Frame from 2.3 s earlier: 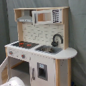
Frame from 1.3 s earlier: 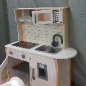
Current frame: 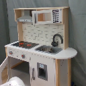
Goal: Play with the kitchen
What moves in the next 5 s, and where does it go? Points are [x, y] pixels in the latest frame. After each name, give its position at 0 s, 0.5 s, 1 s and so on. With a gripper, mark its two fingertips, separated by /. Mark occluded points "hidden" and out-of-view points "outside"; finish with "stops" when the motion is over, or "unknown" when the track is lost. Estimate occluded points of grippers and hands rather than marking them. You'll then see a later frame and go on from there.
white oven door with window: [4, 74] [4, 74] [4, 74] [5, 74] [7, 74] [10, 75] [11, 75] [13, 74] [16, 74] [18, 74] [19, 73]
white robot gripper: outside outside outside outside [3, 64]/[5, 74] [7, 62]/[9, 72] [9, 62]/[11, 71] [11, 63]/[14, 71] [14, 62]/[16, 70] [16, 61]/[19, 69] [17, 60]/[20, 67]

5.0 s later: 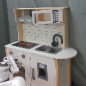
white robot gripper: [17, 60]/[20, 67] [15, 59]/[20, 65] [14, 59]/[19, 64] [12, 57]/[19, 61] [12, 56]/[19, 59] [12, 55]/[20, 58] [13, 54]/[21, 57] [14, 55]/[22, 56] [17, 55]/[25, 57] [20, 56]/[26, 57] [21, 56]/[24, 57]

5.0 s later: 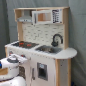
white robot gripper: [21, 56]/[24, 57] [21, 55]/[24, 57] [21, 55]/[24, 57] [22, 55]/[24, 58] [22, 55]/[24, 58] [22, 54]/[24, 58] [22, 54]/[24, 59] [21, 54]/[24, 61] [21, 54]/[24, 63] [18, 52]/[22, 60] [16, 50]/[20, 57]

